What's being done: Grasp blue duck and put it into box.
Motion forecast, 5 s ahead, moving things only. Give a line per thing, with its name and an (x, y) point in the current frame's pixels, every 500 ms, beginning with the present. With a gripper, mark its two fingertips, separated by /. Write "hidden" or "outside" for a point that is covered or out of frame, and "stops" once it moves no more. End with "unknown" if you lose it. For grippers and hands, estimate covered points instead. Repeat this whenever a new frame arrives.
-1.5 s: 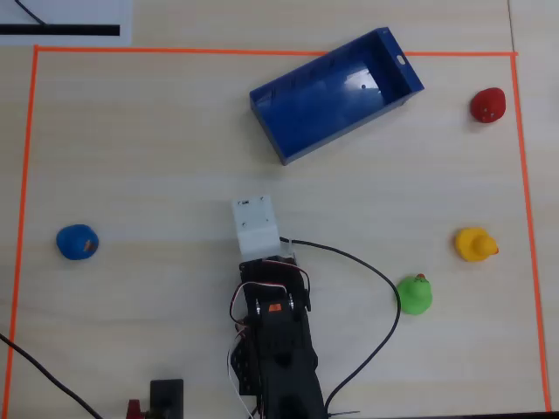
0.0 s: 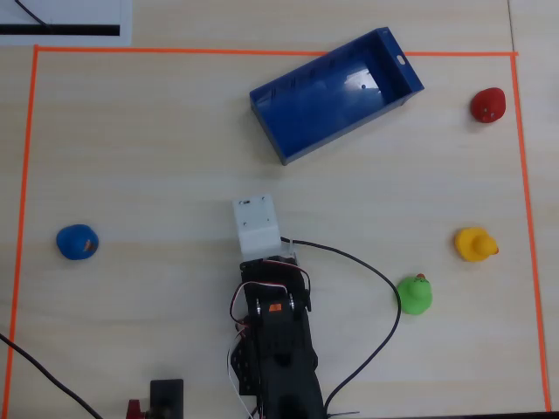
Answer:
blue rubber duck: (77, 242) (77, 242) (77, 242) (77, 242) (77, 242) (77, 242) hidden hidden hidden (221, 46) (282, 53)
gripper: (267, 259)/(267, 260) (267, 259)/(267, 260) (267, 260)/(267, 260) (238, 228)/(213, 240) (169, 234)/(116, 254) (112, 230)/(51, 242) (110, 245)/(54, 255) (106, 239)/(58, 248) (108, 238)/(97, 242) (154, 112)/(144, 113) (303, 36)/(294, 34)

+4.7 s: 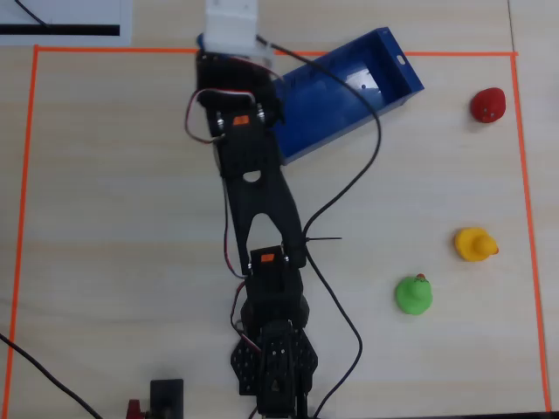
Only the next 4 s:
blue rubber duck: (221, 46) (315, 57) hidden hidden hidden (307, 116) stops
gripper: (225, 51)/(215, 49) (319, 54)/(311, 51) (311, 95)/(304, 93) (326, 112)/(298, 107) (325, 69)/(320, 68) (277, 223)/(277, 223) (275, 259)/(275, 259) stops

